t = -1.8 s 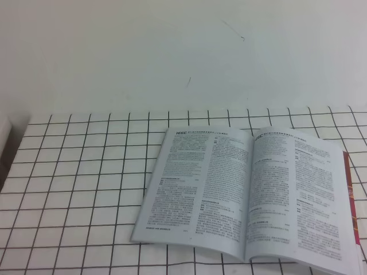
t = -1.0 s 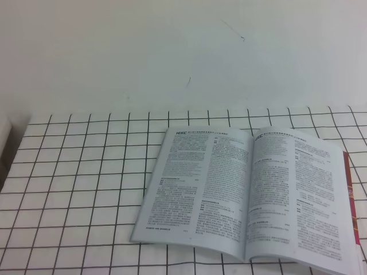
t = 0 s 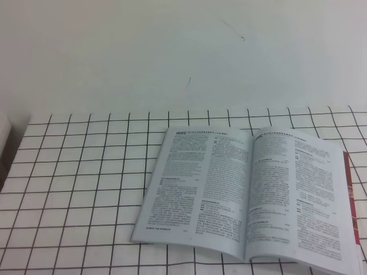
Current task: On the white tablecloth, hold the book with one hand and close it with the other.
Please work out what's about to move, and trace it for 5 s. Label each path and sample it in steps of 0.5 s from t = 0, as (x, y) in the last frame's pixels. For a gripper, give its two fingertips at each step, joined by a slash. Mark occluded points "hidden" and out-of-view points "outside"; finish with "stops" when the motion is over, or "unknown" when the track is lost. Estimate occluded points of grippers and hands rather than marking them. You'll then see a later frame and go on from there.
left gripper: outside outside outside outside outside outside (5, 186)/(4, 191) (89, 163)/(88, 173) (150, 163)/(148, 174) (164, 178)/(162, 187) (166, 184)/(164, 193)
right gripper: outside outside outside outside outside outside outside (349, 140)/(352, 151) (295, 174)/(301, 187) (268, 195)/(273, 208) (276, 196)/(279, 208)

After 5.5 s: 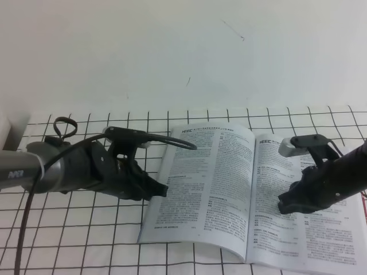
white HEEC catalogue book: (255, 195) (271, 195) (287, 186) (296, 193) (304, 202) (307, 205) stops
left gripper: (167, 187)/(166, 196) (190, 192)/(187, 201) (239, 157)/(238, 168) (233, 131)/(231, 143) (218, 107)/(215, 120) (137, 94)/(134, 107) (49, 136)/(54, 144) (24, 163)/(33, 167) (22, 175)/(31, 180) (9, 237)/(18, 241) outside
right gripper: (279, 200)/(282, 213) (279, 200)/(282, 212) (282, 195)/(285, 205) outside outside outside outside outside outside outside outside

